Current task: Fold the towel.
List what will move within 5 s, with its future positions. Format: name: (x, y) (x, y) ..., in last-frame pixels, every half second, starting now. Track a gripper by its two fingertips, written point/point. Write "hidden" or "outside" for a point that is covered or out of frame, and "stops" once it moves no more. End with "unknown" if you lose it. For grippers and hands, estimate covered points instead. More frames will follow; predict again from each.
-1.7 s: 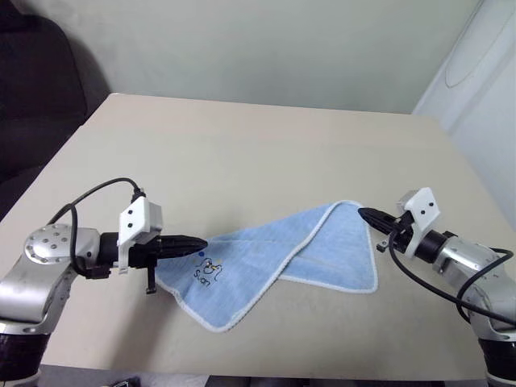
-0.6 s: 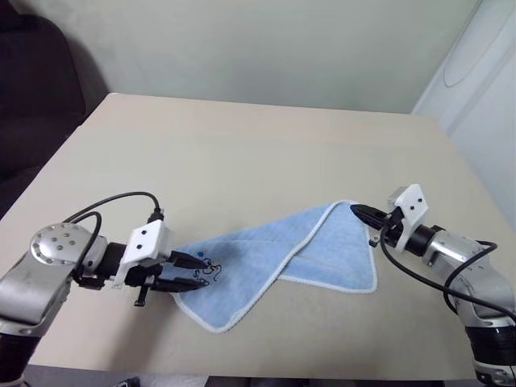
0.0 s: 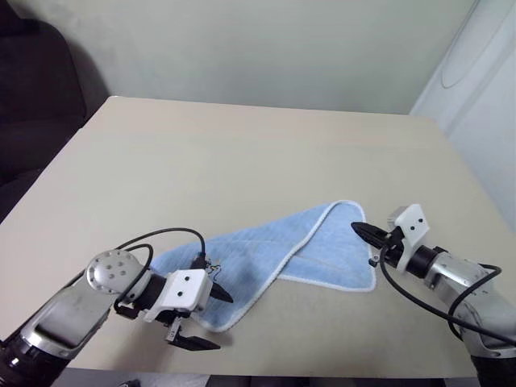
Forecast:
light blue towel: (269, 260) (269, 259) (269, 259) (274, 253) (273, 245) (268, 238) (268, 236) (275, 220) (306, 137) (304, 191) (294, 245)
left gripper: (234, 302)/(221, 347) (230, 304)/(223, 329) (226, 306)/(224, 311) (230, 268)/(230, 273) (220, 213)/(223, 217) (209, 183)/(212, 186) (208, 178)/(211, 181) (209, 161)/(212, 164) (208, 78)/(211, 81) (198, 167)/(201, 171) (192, 244)/(195, 247)
right gripper: (351, 225)/(352, 223) (353, 223)/(355, 221) (356, 220)/(357, 219) (354, 215)/(356, 213) (347, 212)/(368, 200) (345, 210)/(368, 197) (354, 208)/(367, 201) (374, 191)/(377, 189) (423, 113)/(426, 110) (414, 197)/(418, 194) (393, 273)/(399, 269)

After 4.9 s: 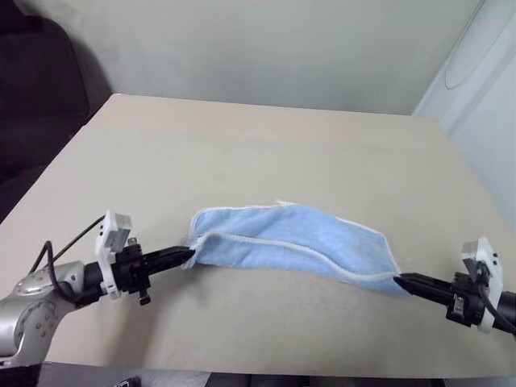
light blue towel: (293, 246) (294, 241) (295, 237) (293, 235) (292, 235) stops
left gripper: (192, 248)/(195, 252) (191, 225)/(193, 228) (190, 206)/(193, 209) (193, 206)/(196, 209) (189, 206)/(197, 210) (188, 216)/(199, 223) (188, 225)/(202, 236) (188, 233)/(202, 244) (191, 235)/(201, 243) (195, 238)/(199, 242) (187, 234)/(190, 236)
right gripper: (393, 278)/(399, 274) (393, 252)/(398, 249) (392, 229)/(396, 226) (385, 222)/(389, 219) (379, 224)/(386, 219) (382, 238)/(393, 233) (385, 253)/(399, 246) (384, 265)/(400, 257) (380, 262)/(390, 257) (376, 260)/(381, 257) (376, 259)/(378, 257)

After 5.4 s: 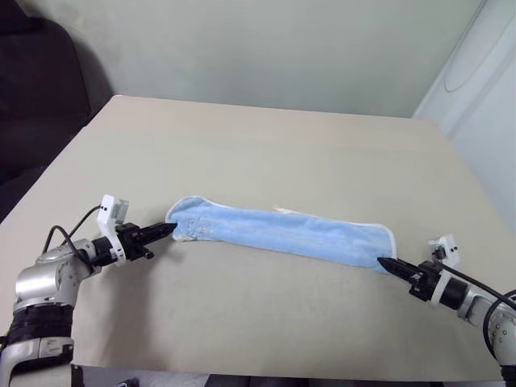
light blue towel: (283, 234) (283, 238) (283, 239) (282, 239) (279, 239) (278, 239) (279, 239) (285, 239) (286, 239) (285, 239) (304, 241)
left gripper: (175, 223)/(177, 225) (174, 240)/(177, 242) (161, 239)/(177, 248) (157, 209)/(174, 215) (189, 196)/(205, 203) (204, 196)/(219, 204) (210, 199)/(225, 208) (212, 202)/(227, 210) (216, 202)/(231, 210) stops
right gripper: (377, 259)/(380, 257) (381, 262)/(385, 260) (390, 260)/(410, 256) (400, 260)/(406, 262) (387, 259)/(394, 274) (377, 251)/(388, 273) (371, 246)/(385, 269) (377, 252)/(386, 271) (376, 242)/(394, 271) (377, 252)/(381, 259) (404, 247)/(407, 252)

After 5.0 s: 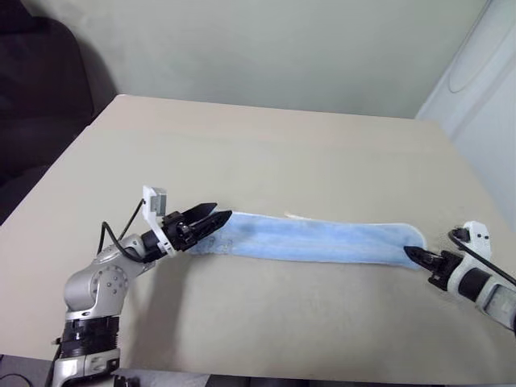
light blue towel: (304, 241) (316, 241) (290, 243) (287, 244) (286, 244) (285, 244) (282, 245) (283, 244) (288, 244) (289, 244) (303, 237)
left gripper: (218, 204)/(232, 211) (223, 201)/(238, 209) (226, 201)/(240, 209) (221, 201)/(237, 209) (220, 199)/(235, 207) (212, 202)/(228, 210) (189, 222)/(202, 222) (211, 244)/(214, 240) (217, 255)/(229, 229) (221, 238)/(223, 233) (268, 218)/(270, 216)
right gripper: (404, 247)/(407, 252) (404, 235)/(407, 238) (328, 241)/(332, 243) (312, 248)/(316, 248) (319, 227)/(323, 225) (308, 241)/(311, 239) (328, 218)/(331, 215) (315, 207)/(327, 193) (314, 204)/(327, 189) (317, 202)/(331, 189) (350, 201)/(367, 191)

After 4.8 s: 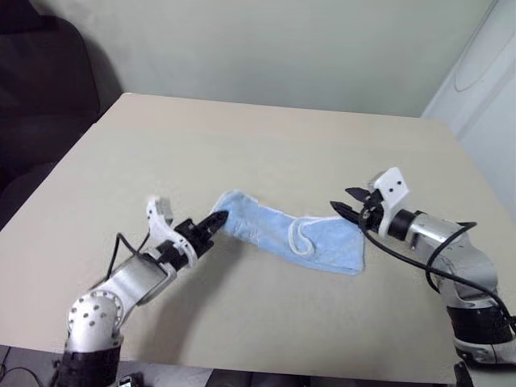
light blue towel: (291, 238) (321, 235) (330, 239) (333, 241) (333, 242) (333, 243) (333, 242) (332, 242) (330, 242) (329, 241) (427, 197)
left gripper: (226, 215)/(228, 211) (331, 221)/(333, 223) (348, 228)/(362, 243) (335, 208)/(355, 225) (322, 223)/(331, 230) (310, 237)/(312, 240) (289, 228)/(292, 230) (269, 219)/(272, 221) (267, 217)/(269, 219) (269, 217)/(272, 219) (271, 215)/(274, 217)
right gripper: (330, 202)/(345, 189) (380, 199)/(399, 193) (391, 205)/(412, 200) (389, 203)/(407, 198) (359, 224)/(367, 221) (346, 242)/(349, 240) (353, 242)/(357, 242) (361, 243)/(364, 245) (351, 245)/(356, 251) (342, 245)/(347, 252) (441, 200)/(444, 207)

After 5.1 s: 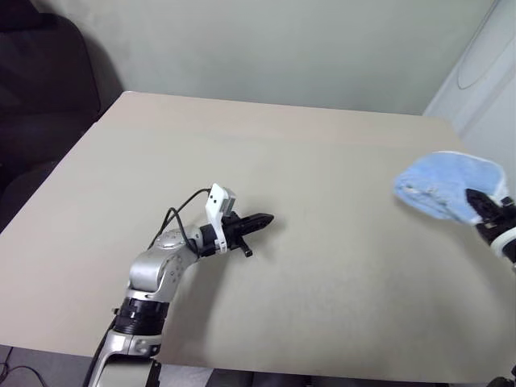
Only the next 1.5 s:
light blue towel: (451, 186) (454, 228) (456, 229) (449, 226)
left gripper: (272, 214)/(274, 217) (278, 212)/(281, 214) (277, 214)/(279, 216) (232, 181)/(235, 184)
right gripper: (466, 189)/(468, 197) (460, 240)/(462, 246) (475, 232)/(480, 256) (423, 199)/(456, 198)

